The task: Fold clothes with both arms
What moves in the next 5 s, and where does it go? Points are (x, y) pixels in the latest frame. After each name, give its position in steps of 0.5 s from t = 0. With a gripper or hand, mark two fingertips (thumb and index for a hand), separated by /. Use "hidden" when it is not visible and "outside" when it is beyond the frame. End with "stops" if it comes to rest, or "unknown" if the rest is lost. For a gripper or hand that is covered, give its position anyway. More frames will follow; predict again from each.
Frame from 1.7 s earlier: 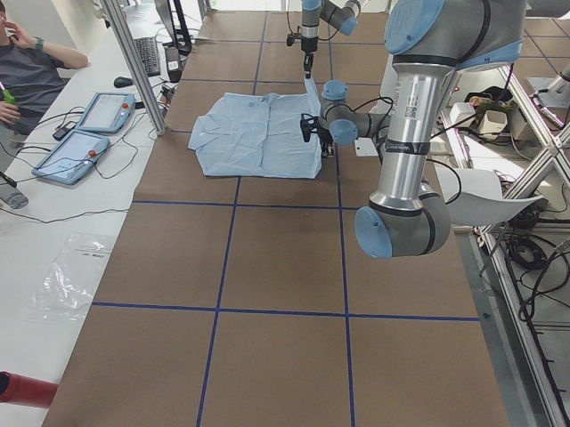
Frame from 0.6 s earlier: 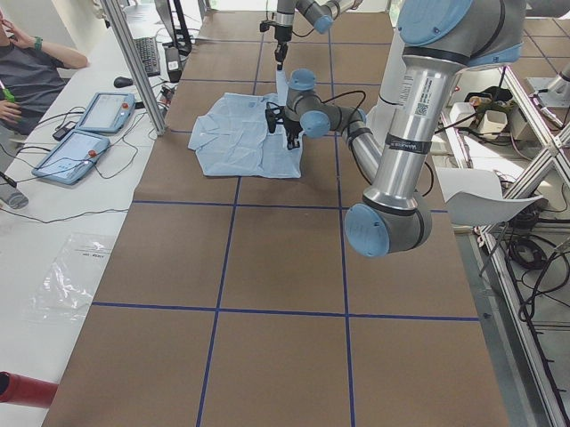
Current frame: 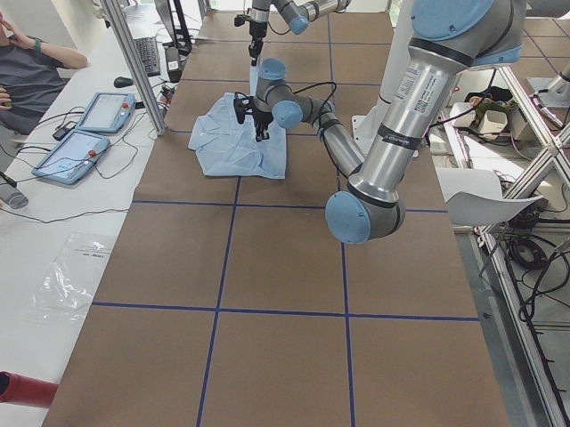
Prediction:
robot's left gripper: (258, 141)/(258, 141) (232, 139)/(232, 138) (215, 149)/(215, 149) (210, 157)/(210, 157) (210, 158)/(209, 153) (212, 163)/(209, 145) (214, 158)/(210, 139) stops
robot's right gripper: (255, 66)/(255, 66) (242, 67)/(242, 67) (234, 71)/(234, 71) (233, 75)/(233, 75) (233, 78)/(234, 78) (237, 82)/(241, 76) (258, 89)/(261, 82) (265, 94)/(267, 88) (268, 96)/(269, 93) (270, 96)/(271, 94) (280, 86)/(280, 86)

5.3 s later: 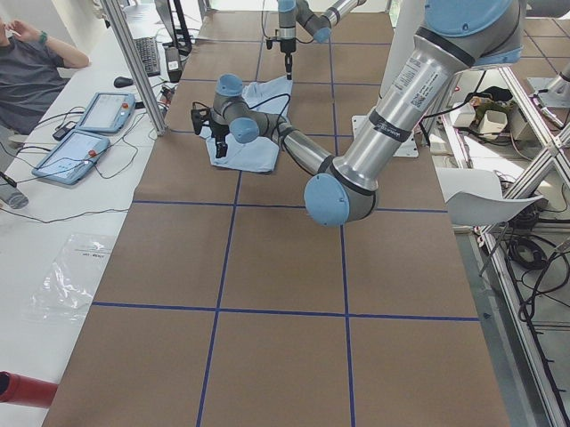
light blue shirt: (248, 126) (278, 116) (289, 113) (298, 111) (306, 109) (306, 109) (306, 109) (306, 109) (306, 109) (298, 113) (289, 117)
robot's left gripper: (219, 157)/(215, 138) (226, 153)/(222, 134) (239, 149)/(235, 129) (261, 147)/(257, 129) (295, 144)/(287, 128) (301, 150)/(294, 137) (299, 149)/(292, 137) (297, 150)/(292, 140) (297, 149)/(293, 141) (293, 144)/(293, 144) (268, 141)/(268, 141)
robot's right gripper: (291, 79)/(291, 79) (327, 75)/(327, 75) (362, 81)/(361, 81) (344, 82)/(340, 80) (317, 65)/(312, 63) (313, 63)/(308, 61) stops

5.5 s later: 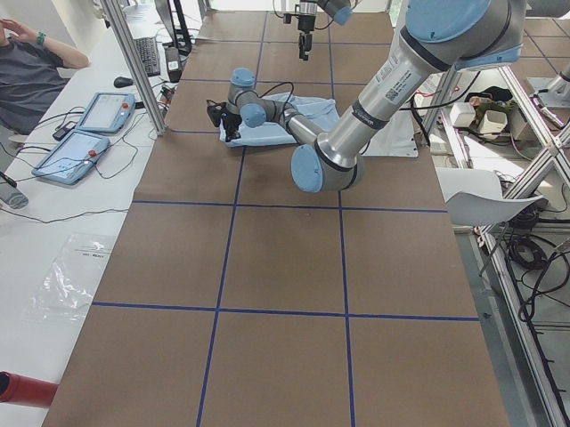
light blue shirt: (279, 121) (271, 125) (263, 129) stops
robot's left gripper: (228, 141)/(228, 141) (205, 139)/(205, 139) (201, 142)/(199, 136) (199, 148)/(194, 130) (216, 156)/(213, 137) (234, 158)/(232, 138) (240, 163)/(238, 143) stops
robot's right gripper: (306, 61)/(302, 59) (304, 62)/(300, 59) (300, 64)/(297, 61) (295, 74)/(291, 69) (293, 91)/(290, 83) (301, 110)/(294, 98) (308, 123)/(299, 110) stops

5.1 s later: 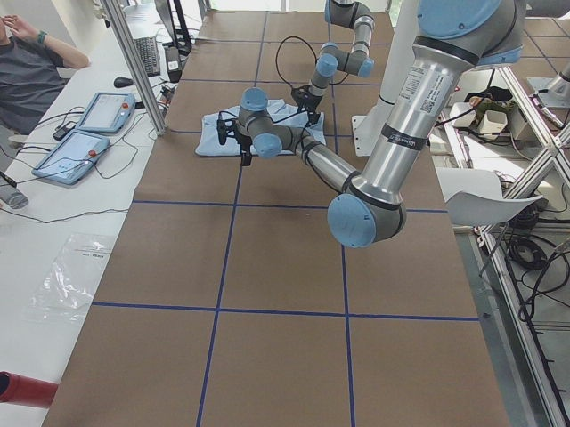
hand on the right: (11, 31)/(3, 20) (11, 31)/(3, 20) (11, 31)/(3, 20) (11, 31)/(3, 20) (11, 32)/(3, 21) (11, 32)/(4, 21) (11, 33)/(4, 23) (11, 34)/(4, 25) (18, 30)/(13, 22) (27, 26)/(24, 19) (38, 31)/(39, 25)
robot's left gripper: (243, 165)/(240, 145) (246, 164)/(243, 145) (247, 163)/(244, 144) (247, 164)/(244, 145) (247, 165)/(244, 146) (247, 164)/(244, 145) (247, 163)/(244, 143) (249, 157)/(246, 137) (251, 153)/(247, 134) stops
robot's right gripper: (308, 126)/(299, 113) (306, 117)/(297, 103) (306, 113)/(297, 99) (309, 116)/(299, 103) (315, 120)/(305, 107) (317, 122)/(307, 109) (314, 120)/(304, 107) (307, 108)/(299, 95) (309, 91)/(302, 78) (299, 99)/(291, 86) (292, 110)/(284, 98)

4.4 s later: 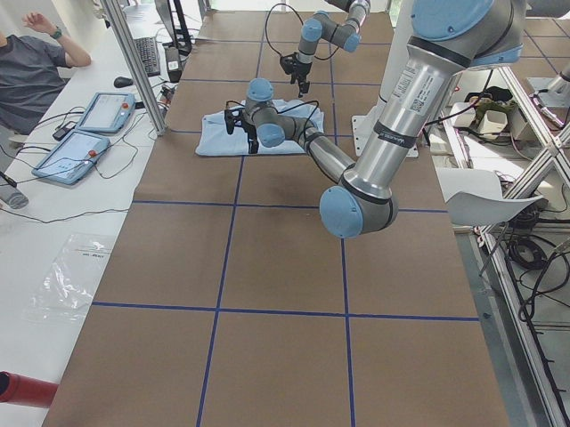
hand on the right: (25, 26)/(22, 19) (37, 31)/(38, 24) (29, 34)/(26, 27) (18, 37)/(11, 30) (12, 38)/(2, 32) (11, 37)/(3, 31) (11, 36)/(3, 28) (11, 36)/(3, 29) (12, 37)/(4, 32) (15, 38)/(7, 34) (32, 39)/(27, 34)
robot's left gripper: (251, 153)/(248, 133) (251, 151)/(248, 131) (250, 146)/(248, 126) (250, 142)/(248, 121) (250, 140)/(248, 119) (250, 135)/(248, 115) (249, 131)/(248, 110) (249, 131)/(247, 111) (269, 133)/(265, 113) (303, 141)/(295, 125) (323, 149)/(315, 135)
robot's right gripper: (300, 97)/(293, 84) (292, 109)/(284, 97) (292, 116)/(283, 104) (293, 117)/(284, 105) (289, 113)/(281, 101) (281, 104)/(273, 92) (272, 90)/(264, 78) (268, 88)/(261, 76) (276, 82)/(269, 73) (286, 76)/(280, 68) (290, 75)/(285, 68)

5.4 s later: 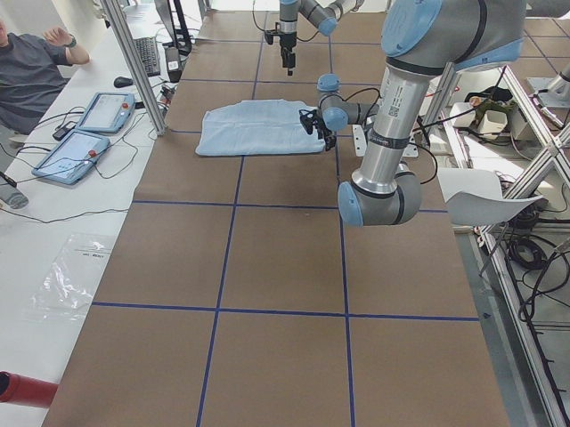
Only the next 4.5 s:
hand on the right: (46, 40)/(44, 35) (18, 31)/(13, 25) (13, 33)/(7, 25) (12, 34)/(5, 25) stops
robot's left gripper: (328, 150)/(320, 139) (326, 152)/(319, 142) (325, 150)/(320, 143) (325, 150)/(320, 143) (324, 150)/(320, 145) (323, 146)/(322, 145) (321, 140)/(321, 140) stops
robot's right gripper: (290, 76)/(286, 68) (290, 76)/(286, 69) (290, 76)/(285, 68) (290, 76)/(285, 69) (290, 76)/(285, 69) (290, 77)/(286, 69) (296, 87)/(295, 79) (308, 102)/(314, 94) (316, 112)/(325, 103) (317, 117)/(326, 107)

